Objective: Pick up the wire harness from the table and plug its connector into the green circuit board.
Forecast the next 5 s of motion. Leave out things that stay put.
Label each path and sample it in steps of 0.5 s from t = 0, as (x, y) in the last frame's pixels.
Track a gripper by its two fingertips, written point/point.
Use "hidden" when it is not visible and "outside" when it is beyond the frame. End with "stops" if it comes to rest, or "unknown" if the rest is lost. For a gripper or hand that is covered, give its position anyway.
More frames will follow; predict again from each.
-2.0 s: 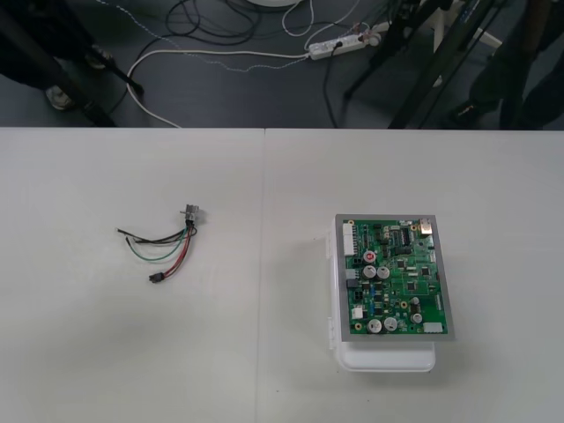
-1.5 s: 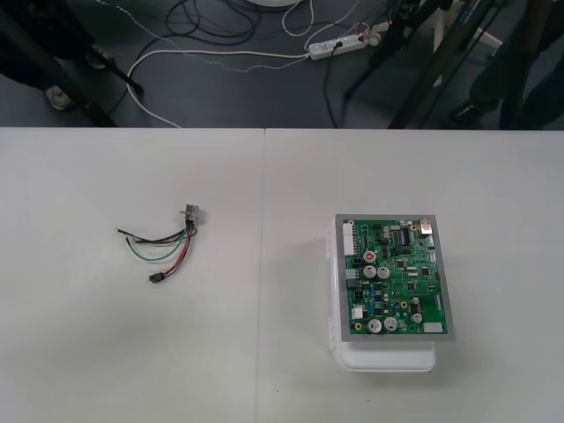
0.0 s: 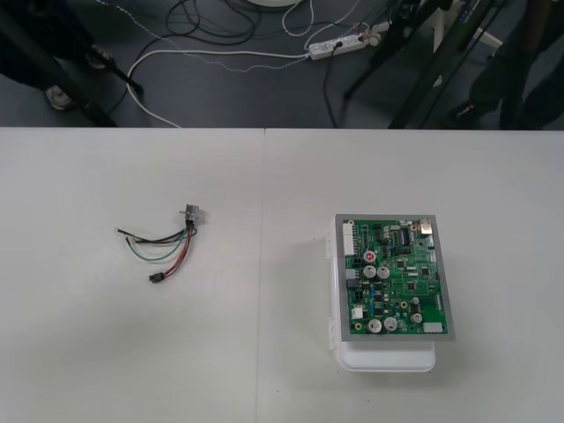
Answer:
left gripper: outside outside outside outside outside outside outside (26, 190)/(17, 262) (48, 194)/(38, 258) (87, 182)/(62, 238) (126, 170)/(87, 217)

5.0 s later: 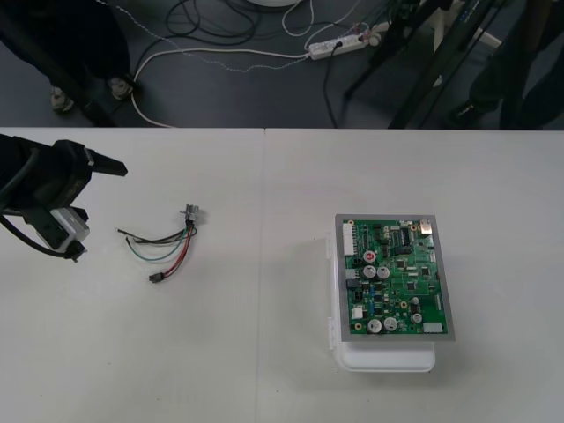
left gripper: (126, 170)/(87, 217) (150, 183)/(113, 215) (175, 197)/(139, 214) (190, 204)/(156, 213) (192, 203)/(158, 212) (193, 202)/(159, 211) (192, 202)/(159, 211) (193, 202)/(160, 212) (196, 203)/(162, 212) (201, 207)/(166, 215) (208, 211)/(170, 218)
right gripper: outside outside outside (468, 185)/(465, 260) (448, 195)/(448, 272) (435, 204)/(439, 281) (433, 206)/(439, 285) (449, 206)/(458, 286) (493, 207)/(510, 285) (522, 207)/(543, 284) (520, 201)/(537, 278)

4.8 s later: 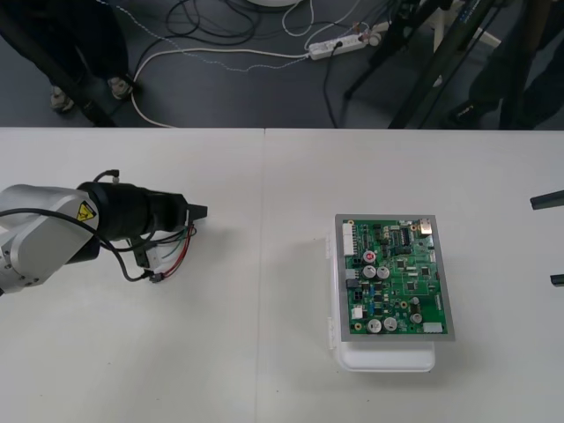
multicolored wire harness: (164, 243) (164, 243) (164, 243) (164, 243) (166, 243) (167, 243) (166, 242) (166, 242) (166, 242) (176, 241) (179, 236)
left gripper: (206, 211)/(169, 218) (211, 211)/(172, 218) (209, 212)/(171, 218) (208, 213)/(170, 218) (204, 213)/(179, 217) (206, 213)/(182, 216) (212, 213)/(173, 217) (211, 216)/(173, 218) (204, 215)/(185, 216) (215, 211)/(202, 214) (208, 201)/(198, 206)
right gripper: (531, 204)/(552, 280) (503, 197)/(515, 275) (472, 199)/(482, 278) (441, 201)/(450, 282) (418, 204)/(426, 285) (403, 206)/(411, 287) (396, 207)/(404, 288) (393, 210)/(401, 290) (382, 213)/(390, 293) (379, 212)/(386, 293) (383, 202)/(390, 286)

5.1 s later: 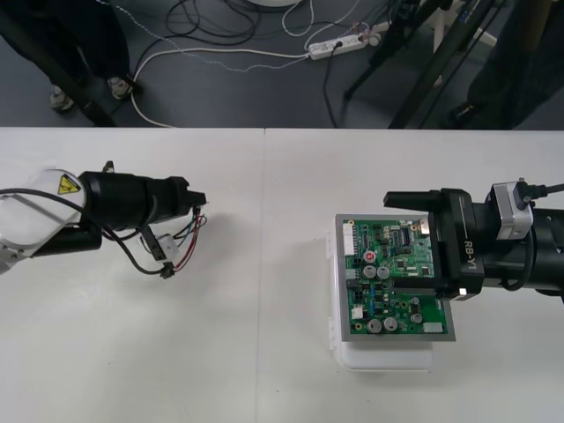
multicolored wire harness: (179, 234) (175, 225) (174, 211) (175, 209) (195, 217) (219, 222) (228, 220) (250, 210) (275, 200) (302, 186) (325, 176)
left gripper: (205, 198)/(196, 204) (190, 181)/(186, 192) (183, 160)/(184, 179) (178, 158)/(183, 183) (191, 169)/(199, 194) (209, 176)/(219, 200) (219, 177)/(228, 200) (241, 169)/(249, 192) (266, 161)/(273, 185) (290, 152)/(298, 173) (310, 146)/(316, 164)
right gripper: (384, 200)/(391, 284) (387, 198)/(393, 281) (390, 196)/(395, 279) (395, 194)/(398, 275) (397, 192)/(400, 271) (399, 192)/(399, 269) (401, 192)/(400, 269) (401, 193)/(400, 269) (402, 193)/(400, 269) (409, 191)/(401, 265) (412, 190)/(402, 261)

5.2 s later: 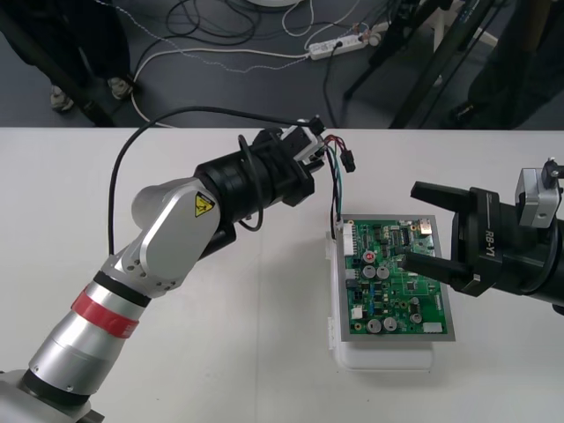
multicolored wire harness: (336, 174) (347, 170) (354, 169) (358, 169) (361, 169) stops
left gripper: (319, 144)/(324, 162) (331, 138)/(337, 157) (339, 137)/(345, 156) (342, 138)/(347, 156) (345, 138)/(350, 157) stops
right gripper: (412, 190)/(403, 261) (412, 187)/(402, 256) (412, 165)/(397, 225) (412, 157)/(385, 205) (412, 149)/(373, 186) (412, 141)/(361, 167) (400, 148)/(342, 172) (400, 142)/(341, 166) (402, 140)/(343, 166) (400, 141)/(343, 165) (397, 142)/(345, 165)

